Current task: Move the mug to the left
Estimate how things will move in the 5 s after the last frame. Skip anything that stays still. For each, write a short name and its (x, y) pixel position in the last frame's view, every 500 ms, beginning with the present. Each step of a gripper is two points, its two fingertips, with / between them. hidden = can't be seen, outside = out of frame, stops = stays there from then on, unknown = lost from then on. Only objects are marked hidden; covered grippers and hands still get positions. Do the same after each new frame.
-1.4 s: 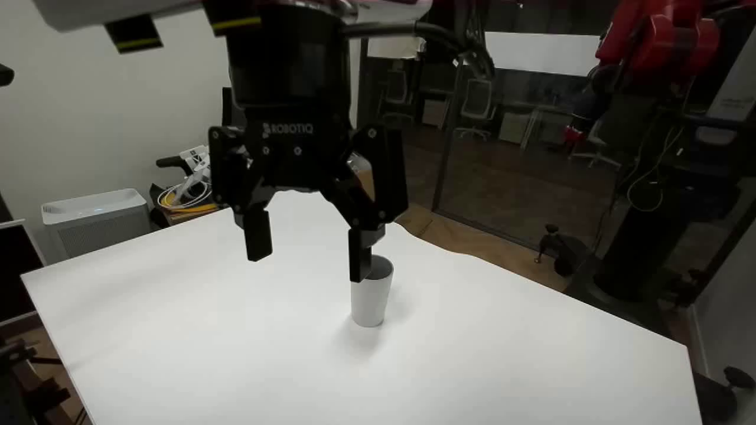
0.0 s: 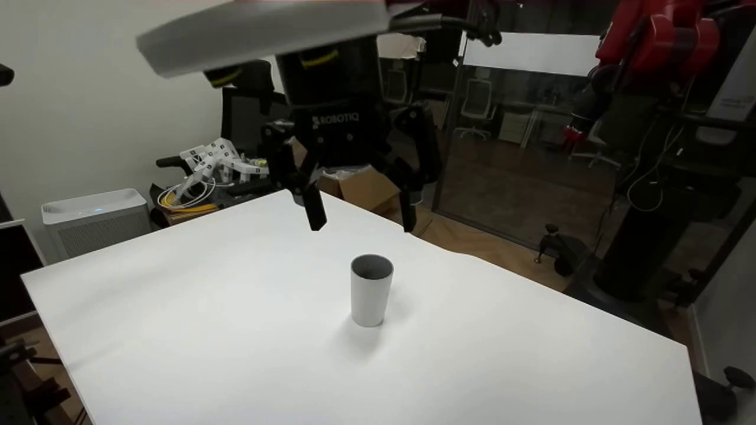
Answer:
gripper: (409, 229)/(324, 228) (406, 224)/(330, 228) (366, 232)/(295, 228) (361, 241)/(301, 235) (383, 235)/(326, 232) (391, 240)/(337, 237) (368, 252)/(317, 252) (367, 259)/(318, 260) (379, 262)/(333, 266) (375, 272)/(336, 274) (360, 276)/(343, 276)

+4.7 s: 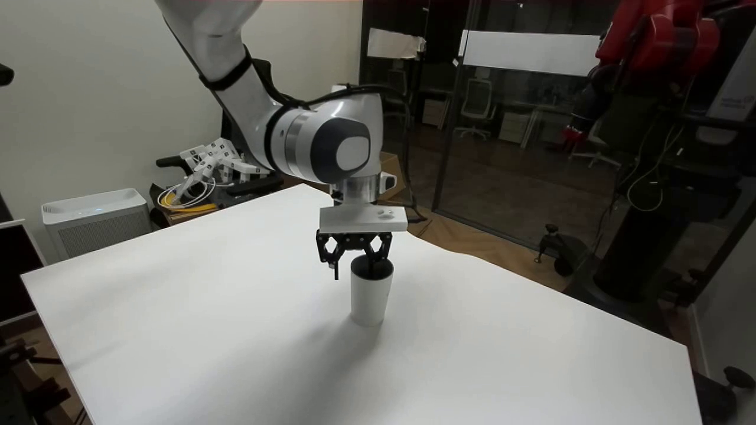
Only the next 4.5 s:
white cup with gray interior: (371, 289) (370, 289) (368, 287) (367, 288) (365, 287) (334, 278) (320, 276) stops
gripper: (370, 275)/(338, 276) (355, 276)/(346, 276) (353, 276)/(349, 276) (352, 276)/(348, 276) (349, 276)/(344, 276) (316, 266)/(311, 267) (303, 263)/(298, 263) (301, 265)/(296, 265) (313, 257)/(287, 258) (314, 232)/(270, 233)

